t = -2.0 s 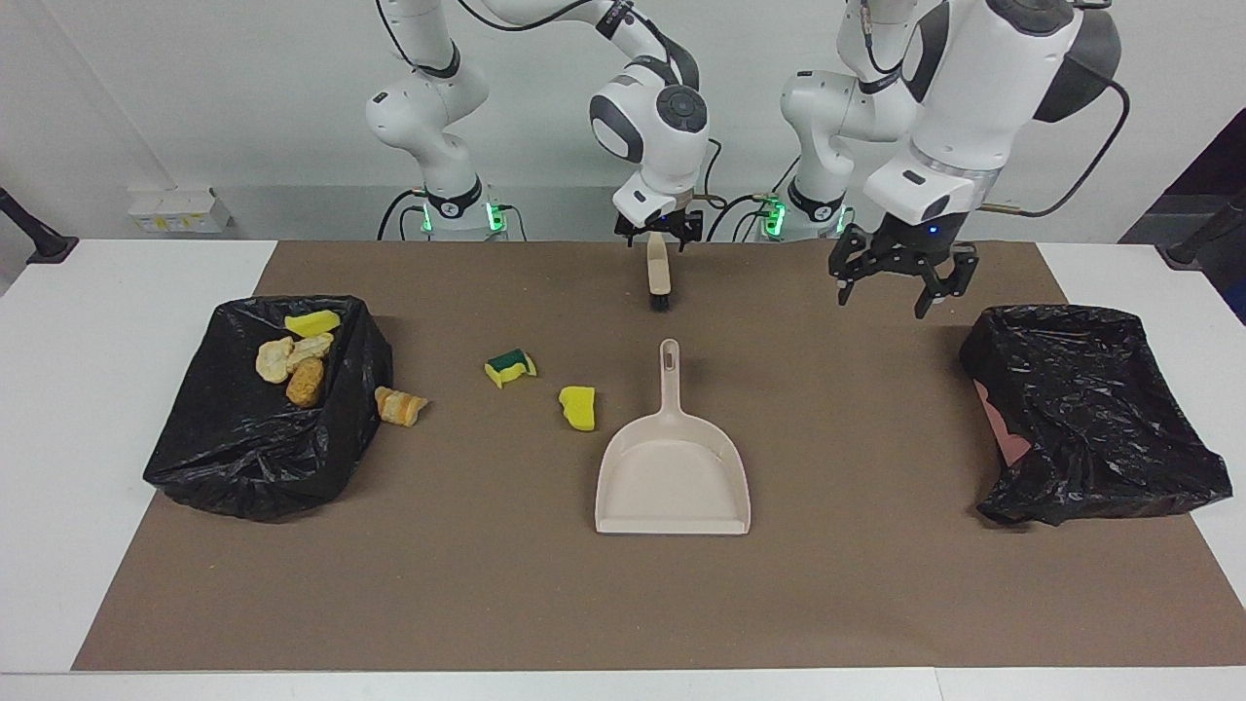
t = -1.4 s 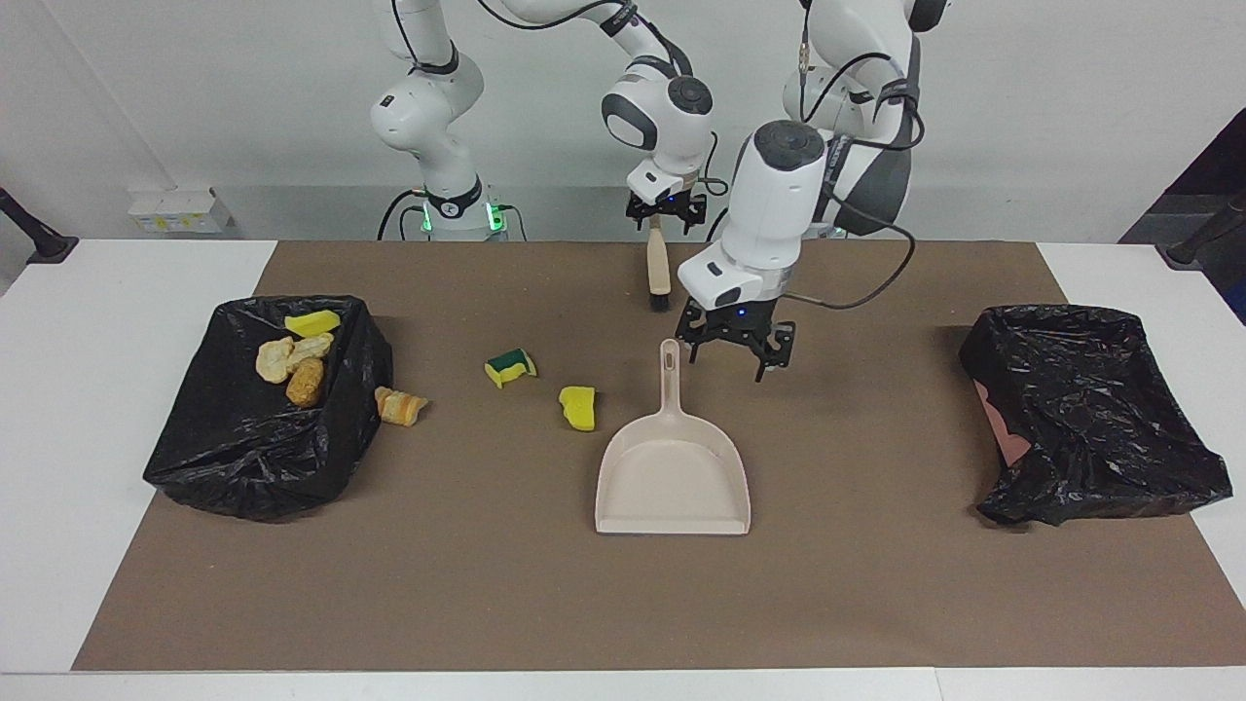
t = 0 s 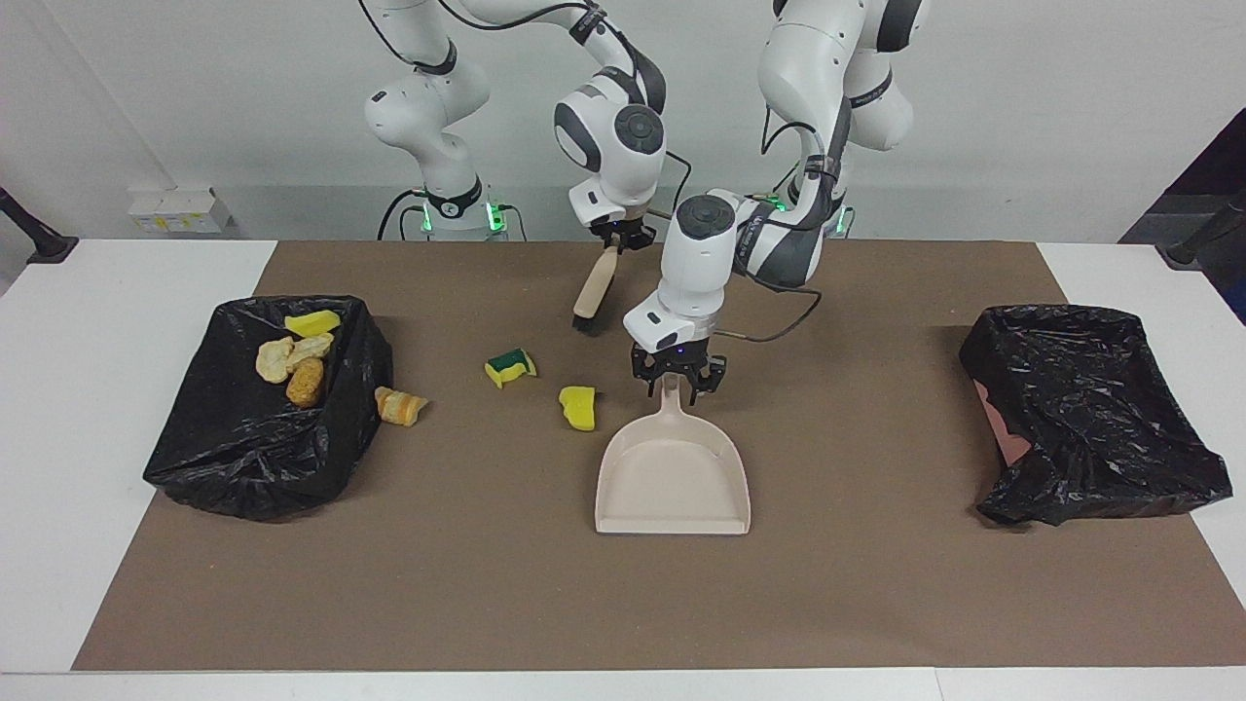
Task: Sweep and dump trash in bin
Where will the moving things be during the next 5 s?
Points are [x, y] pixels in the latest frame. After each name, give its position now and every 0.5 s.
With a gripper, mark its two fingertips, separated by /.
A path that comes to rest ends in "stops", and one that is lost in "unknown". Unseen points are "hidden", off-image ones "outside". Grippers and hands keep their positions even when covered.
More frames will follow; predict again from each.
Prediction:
beige hand brush: [598, 280] [518, 307] [436, 335] [404, 350] [418, 364] [463, 369] [475, 370] [481, 379] [526, 383] [591, 394] [648, 386]
beige dustpan: [672, 463] [671, 467] [676, 466] [705, 459] [725, 444] [731, 423] [733, 415] stops
green and yellow sponge: [510, 366] [510, 366] [510, 366] [510, 366] [510, 366] [514, 367] [518, 368] [525, 365] [555, 357] [584, 368] [597, 371]
yellow sponge piece: [578, 407] [578, 407] [578, 407] [578, 407] [578, 407] [578, 407] [578, 407] [579, 407] [585, 406] [629, 401] [689, 394]
croissant piece: [401, 407] [401, 407] [401, 407] [402, 408] [423, 410] [479, 415] [520, 421] [527, 422] [556, 428] [622, 442] [677, 449]
robot's left gripper: [650, 393]/[691, 401] [665, 396]/[683, 400] [698, 392]/[715, 398] [758, 398]/[773, 410] [793, 401]/[802, 417] [794, 385]/[802, 401] stops
robot's right gripper: [610, 245]/[621, 250] [541, 257]/[553, 262] [448, 288]/[461, 293] [395, 300]/[408, 305] [404, 323]/[418, 326] [468, 328]/[482, 328] [458, 322]/[473, 321] [474, 335]/[488, 335] [525, 336]/[538, 337] [587, 352]/[600, 352] [650, 343]/[664, 342]

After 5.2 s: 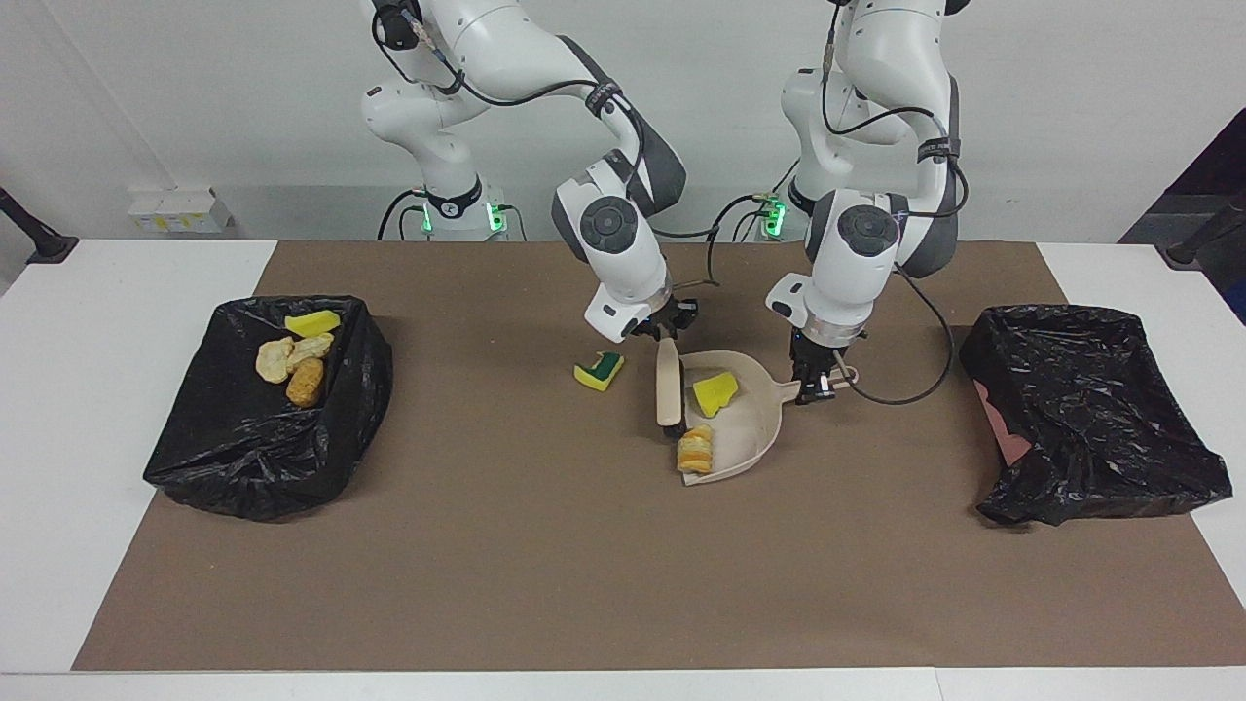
beige hand brush: [668, 380] [610, 343] [573, 323] [580, 333] [629, 354] [674, 359] [655, 343] [652, 312] [671, 298] stops
beige dustpan: [730, 413] [730, 413] [730, 413] [730, 413] [730, 413] [731, 413] [737, 416] [774, 420] [817, 413] [892, 411] [1003, 398]
green and yellow sponge: [600, 370] [600, 370] [600, 370] [607, 373] [648, 385] [706, 393] [713, 402] [749, 406] [792, 399] [864, 397] [972, 387]
yellow sponge piece: [714, 391] [714, 391] [714, 391] [714, 391] [719, 392] [741, 398] [749, 404] [787, 407] [832, 399] [904, 394] [1007, 376]
croissant piece: [695, 450] [695, 450] [695, 450] [695, 450] [695, 450] [696, 450] [700, 453] [743, 460] [794, 457] [886, 458] [1023, 449]
robot's left gripper: [797, 388]/[801, 403] [797, 389]/[802, 404] [797, 389]/[802, 404] [797, 389]/[802, 404] [797, 389]/[802, 404] [797, 389]/[802, 404] [802, 391]/[808, 406] [839, 393]/[846, 408] [895, 374]/[905, 389] [940, 365]/[954, 380] [1052, 337]/[1073, 348]
robot's right gripper: [658, 337]/[672, 336] [617, 285]/[631, 286] [570, 272]/[582, 276] [590, 291]/[601, 295] [634, 315]/[647, 318] [680, 318]/[693, 318] [657, 300]/[671, 301] [638, 264]/[652, 263] [663, 259]/[676, 259] stops

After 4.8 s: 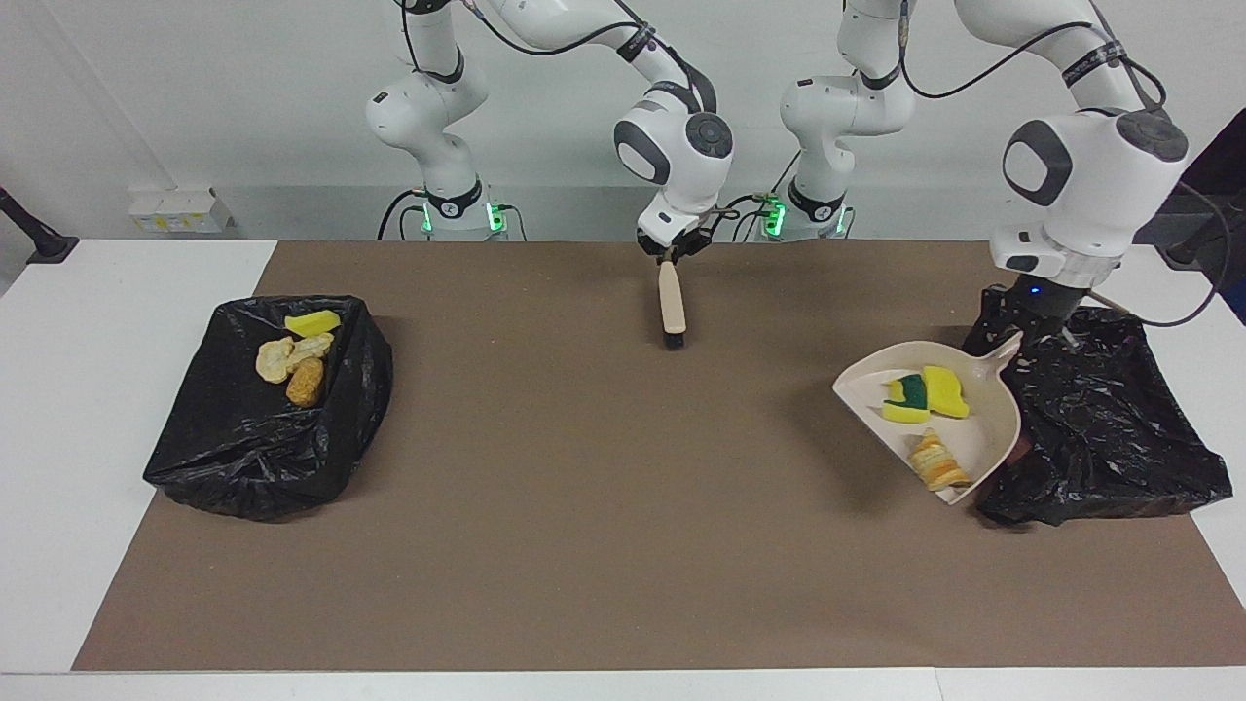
beige dustpan: [934, 411] [1066, 381] [1132, 366] [1186, 354] [1202, 351] [1194, 351] [1181, 345] [1178, 342] [1190, 339] [1193, 340] [1174, 351]
green and yellow sponge: [905, 397] [1030, 371] [1100, 354] [1159, 341] [1170, 344] [1144, 347] [1122, 344] [1092, 358] [1071, 369] stops
yellow sponge piece: [944, 391] [1063, 359] [1140, 342] [1204, 328] [1218, 328] [1197, 337] [1173, 333] [1154, 338] [1149, 346] [1147, 347] [1124, 357]
croissant piece: [938, 460] [1094, 433] [1160, 415] [1206, 406] [1176, 428] [1127, 454] stops
robot's left gripper: [991, 356]/[1009, 370] [1103, 315]/[1126, 325] [1210, 292]/[1236, 302] outside outside outside outside outside outside outside outside
robot's right gripper: [659, 261]/[671, 261] [650, 263]/[687, 264] [617, 262]/[668, 263] [554, 260]/[611, 254] [468, 270]/[531, 262] [359, 276]/[428, 274] [310, 272]/[382, 276] [299, 273]/[371, 277] [266, 265]/[338, 272] [275, 257]/[344, 264] [275, 256]/[344, 264]

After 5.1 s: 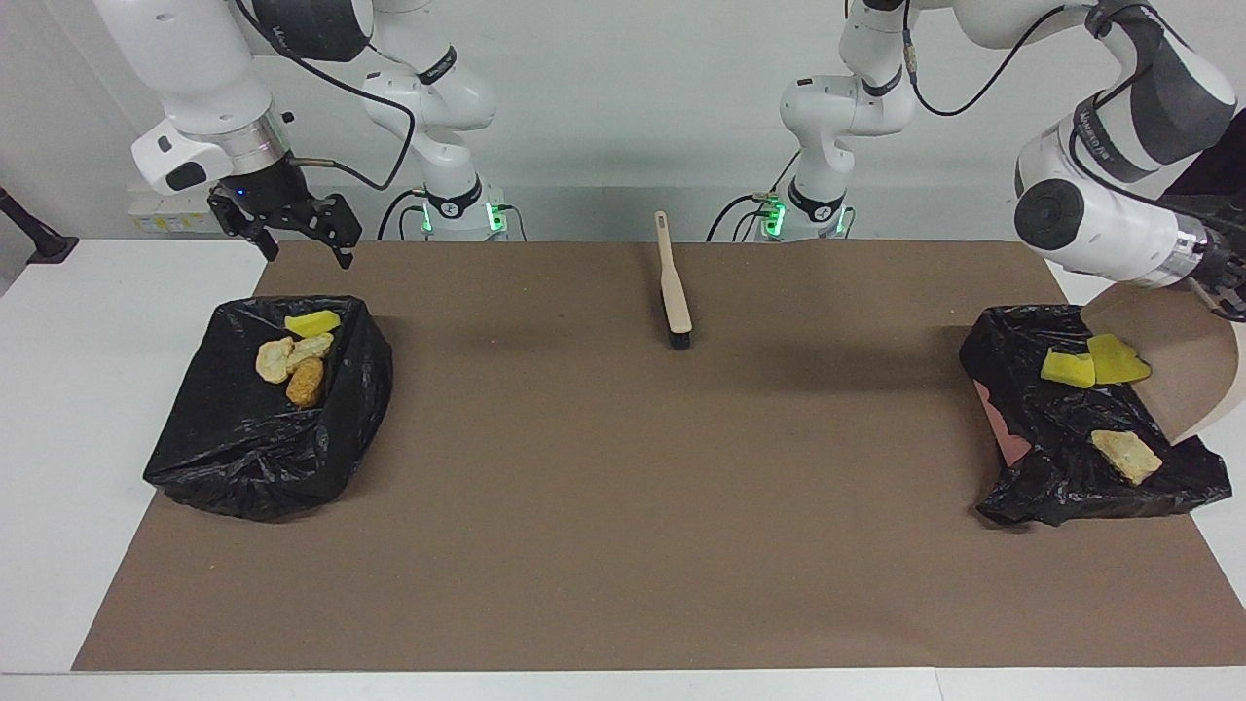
beige dustpan: [1168, 354] [1181, 318] [1069, 356] [953, 392] [873, 411] [764, 447] [732, 491] [715, 498] [707, 494] stops
yellow sponge piece: [1118, 360] [1116, 392] stops
robot's left gripper: outside outside [1140, 270]/[1162, 282] [989, 312]/[1011, 321] [885, 327]/[907, 333] [767, 371]/[787, 375] [728, 413]/[747, 415] [708, 423]/[727, 425] [699, 420]/[737, 424] [751, 401]/[812, 405] [865, 312]/[934, 318]

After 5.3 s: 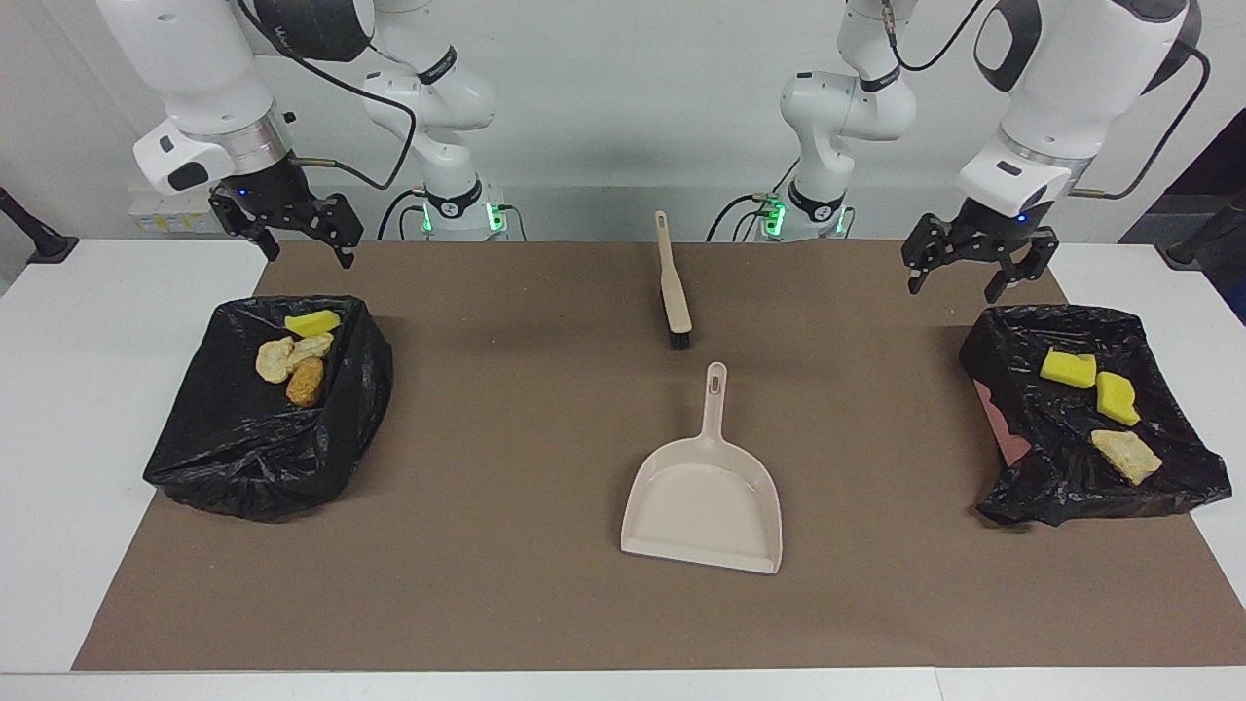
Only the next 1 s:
robot's left gripper: [918, 289]/[989, 296] [955, 278]/[1025, 284] [956, 276]/[1026, 282]

